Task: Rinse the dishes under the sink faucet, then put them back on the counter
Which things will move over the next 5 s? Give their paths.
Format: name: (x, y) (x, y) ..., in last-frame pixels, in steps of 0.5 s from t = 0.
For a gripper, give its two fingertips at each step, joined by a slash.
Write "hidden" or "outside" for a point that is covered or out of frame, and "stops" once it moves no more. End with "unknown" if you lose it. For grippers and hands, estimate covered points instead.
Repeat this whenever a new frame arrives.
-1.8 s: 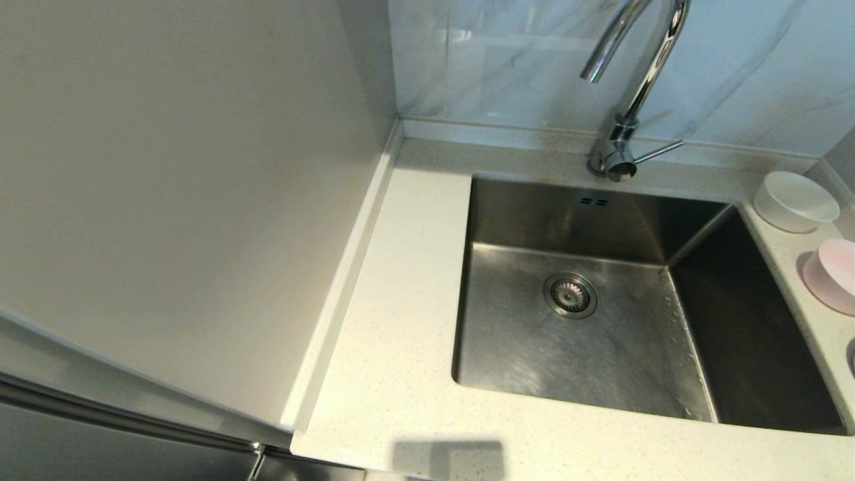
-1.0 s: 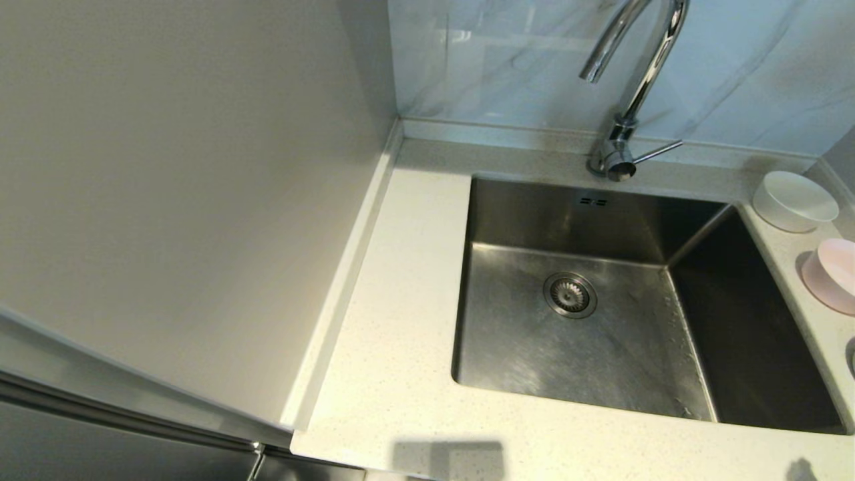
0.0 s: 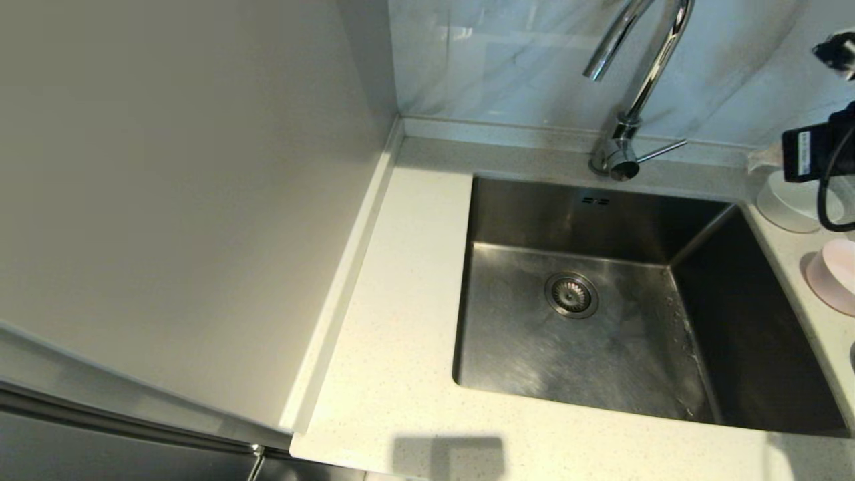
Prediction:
white bowl: (796, 202) (796, 202) (796, 202) (796, 202) (796, 202) (796, 202) (798, 202) (799, 202) (799, 201) (788, 197) (778, 192)
robot's right gripper: (759, 156)/(799, 148) (719, 183)/(774, 182) (724, 185)/(780, 199) (745, 164)/(806, 177) (743, 180)/(807, 184) (741, 196)/(805, 198) (740, 199)/(804, 200) (746, 198)/(811, 199) (760, 197)/(806, 197) (780, 200)/(782, 200) (756, 182)/(758, 181)

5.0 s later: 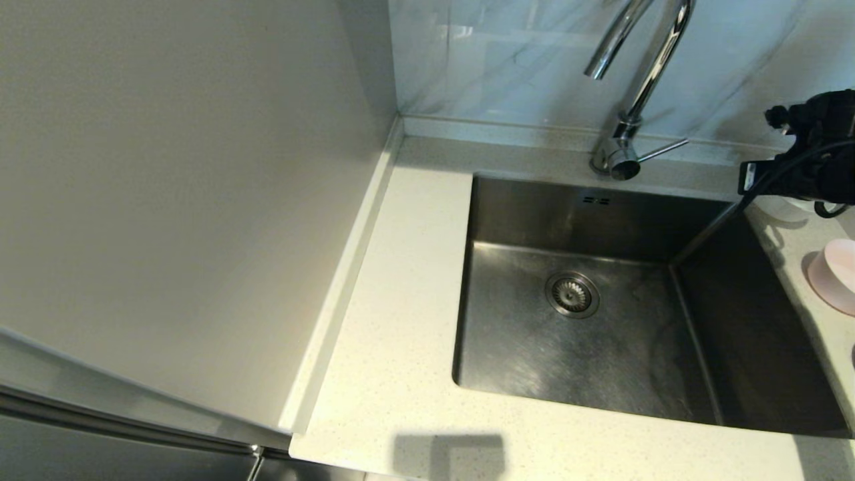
white bowl: (778, 192) (725, 233) (692, 260) (667, 281) hidden hidden (659, 293) stops
robot's right gripper: (756, 182)/(758, 181) (692, 221)/(693, 221) (655, 249)/(656, 249) (637, 277)/(638, 277) (631, 286)/(632, 286) (629, 287)/(631, 287) (625, 286)/(636, 286) (623, 274)/(661, 273) (655, 237)/(712, 234) (747, 212)/(831, 207) (797, 225)/outside

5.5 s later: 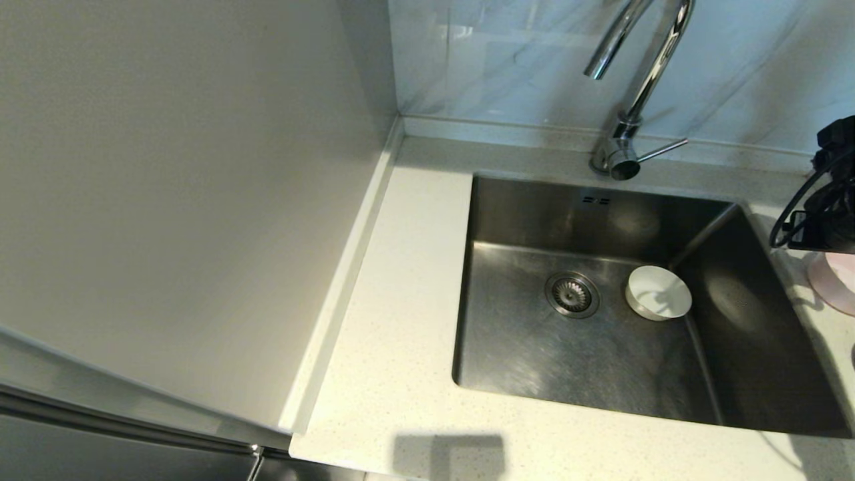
pink bowl: (839, 277) (839, 277) (840, 278) (828, 276) (790, 269) (752, 262) (701, 276) (648, 291) (596, 306) (580, 289) (577, 278)
robot's right gripper: (786, 249)/outside (784, 249)/outside (792, 255)/outside (815, 262)/(840, 269) (790, 251)/(792, 252) (714, 245)/(716, 246) (668, 297)/(670, 298) (620, 319)/(622, 319) (562, 312)/(563, 312) (549, 295)/(551, 295) (548, 284)/(556, 282)

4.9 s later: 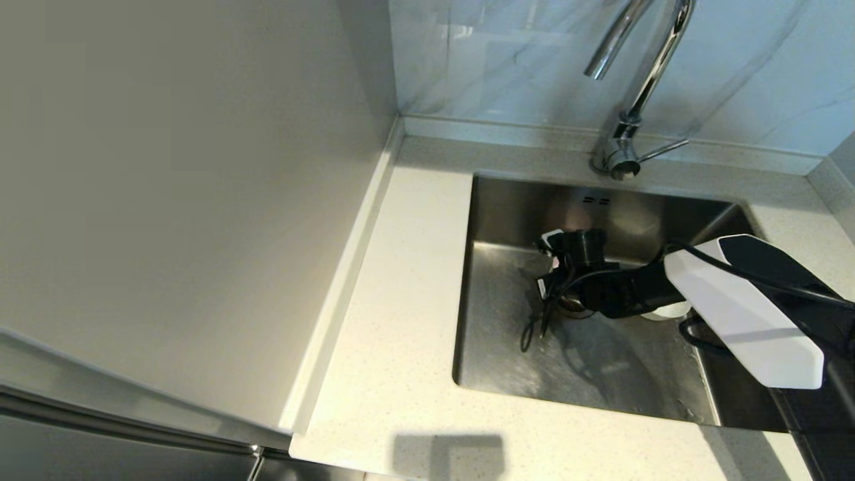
robot's right gripper: (550, 281)/(552, 281) (545, 275)/(571, 268) (626, 222)/(677, 211) (842, 242)/outside outside outside outside outside (854, 359)/outside outside outside

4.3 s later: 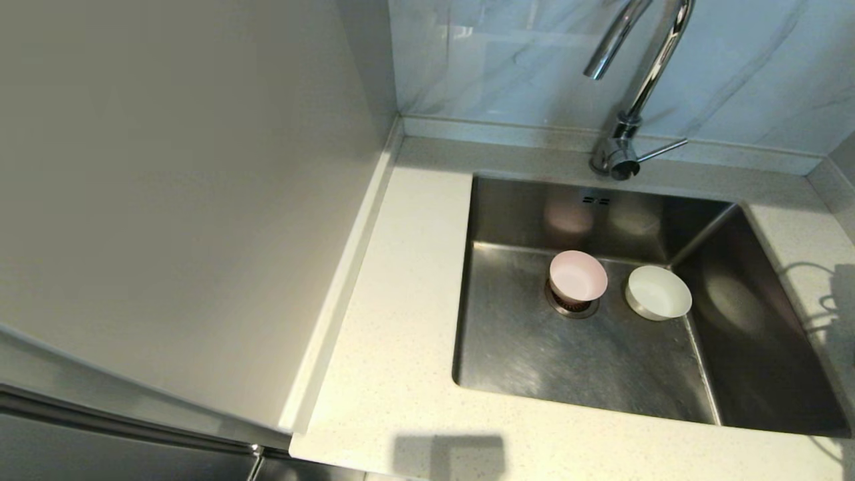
gray bowl: hidden hidden hidden hidden (762, 300) (690, 303) (653, 311) (631, 317) (616, 325) stops
robot's right gripper: outside outside outside (851, 335)/(853, 336) (720, 290)/(722, 289) (654, 315)/(655, 314) (625, 318)/(627, 318) (600, 326)/(601, 326) (587, 327)/(606, 321) (597, 308)/(638, 296) (675, 232)/(743, 221)

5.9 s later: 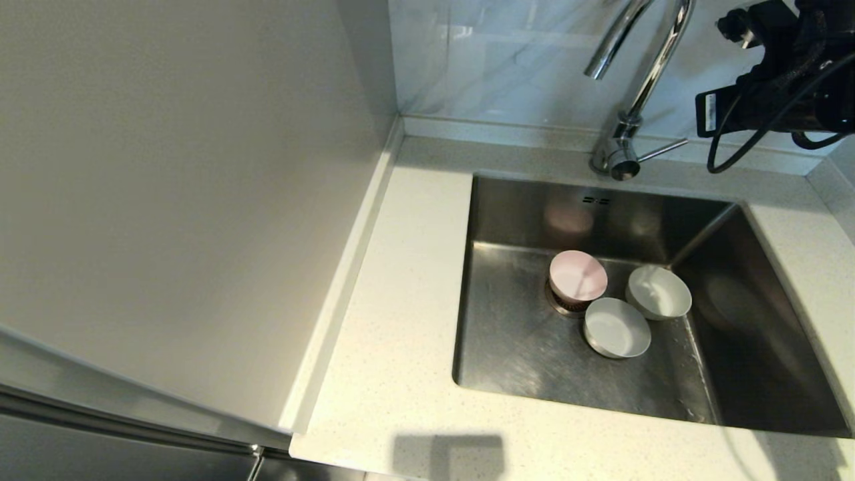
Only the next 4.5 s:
robot's right gripper: (708, 112)/(710, 112) (680, 116)/(682, 115) (663, 131)/(665, 131) (670, 165)/(672, 165) (687, 158)/(688, 157) (769, 147)/(771, 147) (802, 255)/(804, 255) outside outside outside

